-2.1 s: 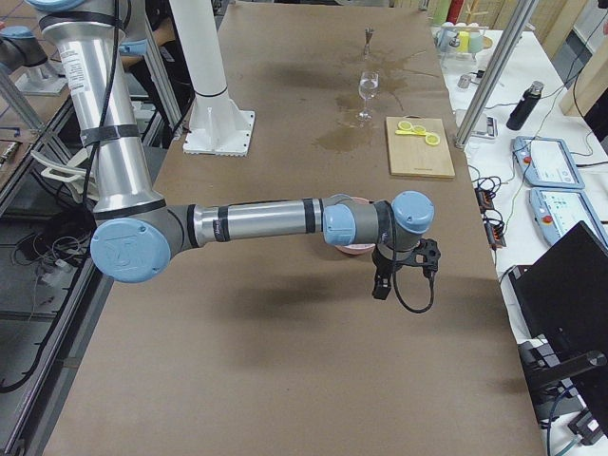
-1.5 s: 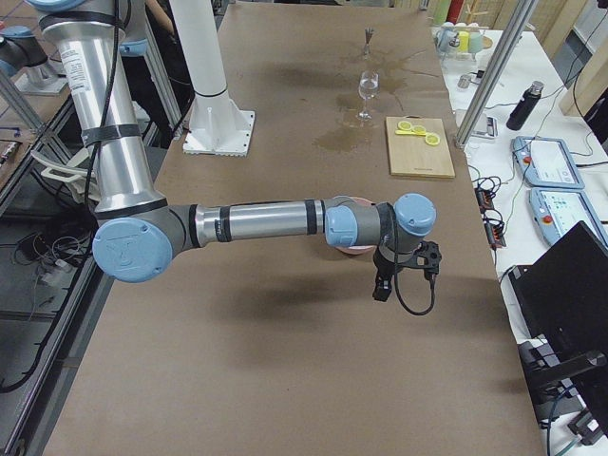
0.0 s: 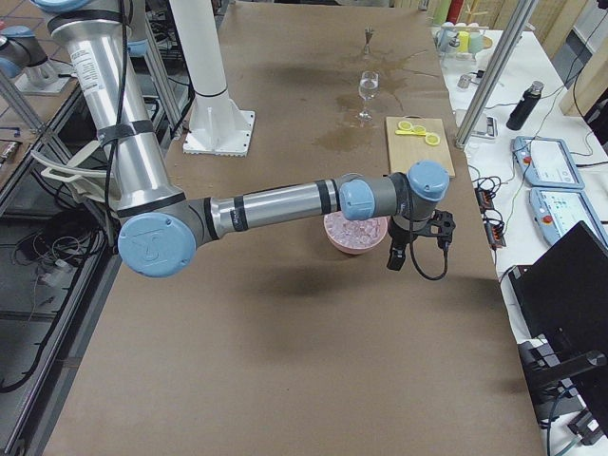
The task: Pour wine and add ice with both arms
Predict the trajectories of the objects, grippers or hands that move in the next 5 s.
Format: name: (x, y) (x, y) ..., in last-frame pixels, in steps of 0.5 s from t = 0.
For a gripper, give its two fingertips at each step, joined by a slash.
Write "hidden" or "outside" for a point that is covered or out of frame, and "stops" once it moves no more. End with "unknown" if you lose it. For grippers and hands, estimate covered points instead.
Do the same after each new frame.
robot's left gripper: outside/(358, 1) outside outside outside/(365, 2) (362, 7)/(364, 12) (360, 19)/(362, 26) (360, 26)/(361, 34) (361, 30)/(362, 38) (362, 34)/(364, 42) (364, 41)/(366, 49) (361, 45)/(363, 54)
robot's right gripper: (394, 236)/(391, 265) (391, 216)/(388, 243) (387, 200)/(384, 224) (377, 201)/(375, 224) (361, 216)/(358, 238) (351, 214)/(347, 233) (348, 219)/(346, 228) (348, 220)/(346, 232) (351, 221)/(348, 234) stops

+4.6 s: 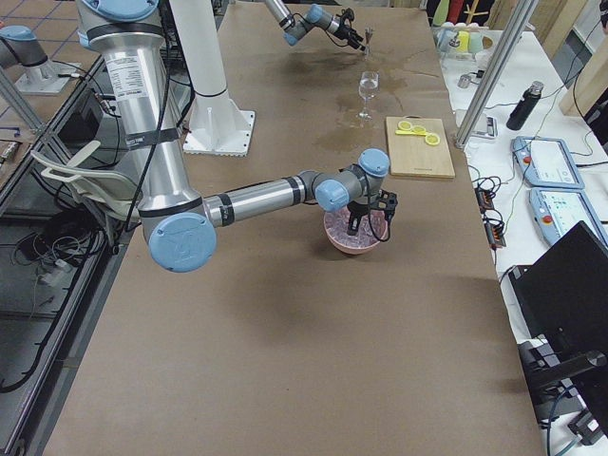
clear ice cube: (355, 235) (355, 235) (355, 235) (355, 235) (359, 231) (364, 228) (372, 226) (381, 220) (390, 212) (398, 204) (399, 196)
robot's right gripper: (353, 222)/(350, 235) (353, 223)/(351, 233) (352, 225)/(351, 233) (355, 228)/(353, 234) (356, 225)/(355, 231) (363, 220)/(361, 226) (374, 217)/(373, 224) (385, 212)/(383, 218) (393, 203)/(392, 210) (399, 197)/(398, 204) (401, 188)/(401, 195)

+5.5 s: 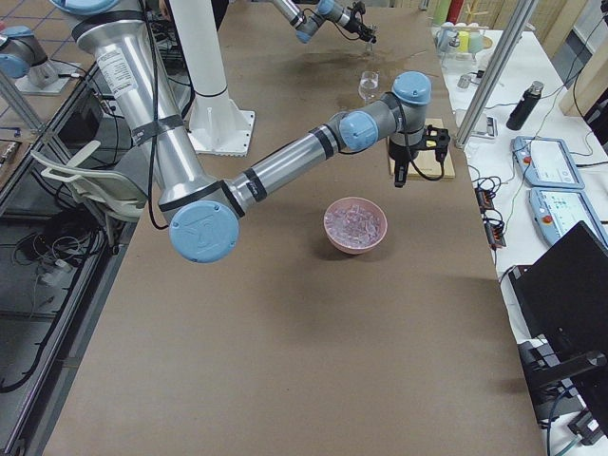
steel jigger: (371, 39) (374, 35) (376, 31) (379, 28) (386, 28) (392, 28) (390, 35) (384, 45) (379, 53) stops
robot's left gripper: (376, 40)/(376, 43) (377, 38)/(378, 41) (379, 36)/(379, 38) (385, 31)/(385, 33) (392, 28)/(393, 30) (399, 31)/(399, 33) (399, 33)/(399, 37) (388, 52)/(388, 56) (383, 57)/(383, 62) (380, 52)/(380, 56) (380, 51)/(379, 56)

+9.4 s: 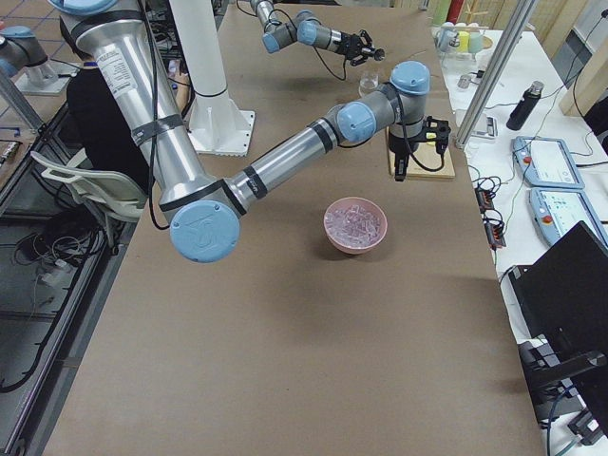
steel jigger: (376, 54) (372, 56) (368, 57) (367, 57) (367, 57) (367, 57) (367, 56) (371, 52) (375, 47) (379, 42) (385, 37)
clear ice cube: (399, 180) (399, 180) (399, 180) (400, 180) (400, 179) (400, 179) (400, 178) (400, 174) (401, 170) (403, 160) (406, 141)
robot's left gripper: (378, 52)/(376, 57) (372, 57)/(370, 62) (370, 55)/(369, 60) (370, 53)/(368, 58) (370, 54)/(368, 59) (370, 53)/(368, 58) (370, 53)/(368, 58) (372, 51)/(371, 56) (376, 48)/(375, 53) (380, 43)/(378, 48) (386, 40)/(385, 44)
robot's right gripper: (400, 174)/(400, 180) (400, 174)/(400, 181) (401, 173)/(400, 180) (401, 173)/(400, 180) (401, 172)/(400, 179) (401, 172)/(400, 179) (401, 171)/(400, 178) (401, 171)/(401, 177) (402, 168)/(401, 175) (402, 156)/(402, 163) (411, 140)/(412, 147)

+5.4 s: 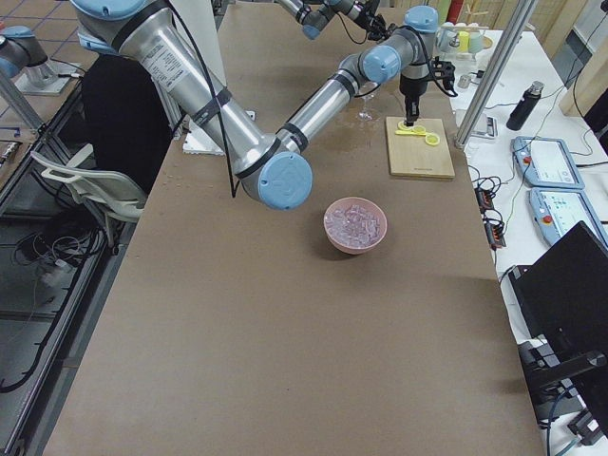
clear ice cube: (409, 125) (394, 107) (380, 90) (378, 84) (376, 78) (374, 73) (374, 74) (374, 75) (373, 78) hidden hidden
robot's left gripper: (390, 37)/(389, 41) (383, 28)/(382, 31) (379, 23)/(378, 26) (378, 13)/(377, 15) (377, 12)/(377, 14) (375, 18)/(375, 21) (373, 26)/(373, 28) (375, 31)/(375, 33) (374, 31)/(374, 33) (371, 33)/(372, 35) (370, 36)/(370, 38)
robot's right gripper: (409, 120)/(410, 126) (394, 96)/(396, 100) (378, 87)/(379, 91) (365, 76)/(366, 80) (369, 69)/(370, 72) (374, 71)/(375, 75) (375, 74)/(376, 77) (374, 74)/(376, 77) (373, 70)/(376, 77) (378, 72)/(384, 86) (396, 100)/(403, 116)

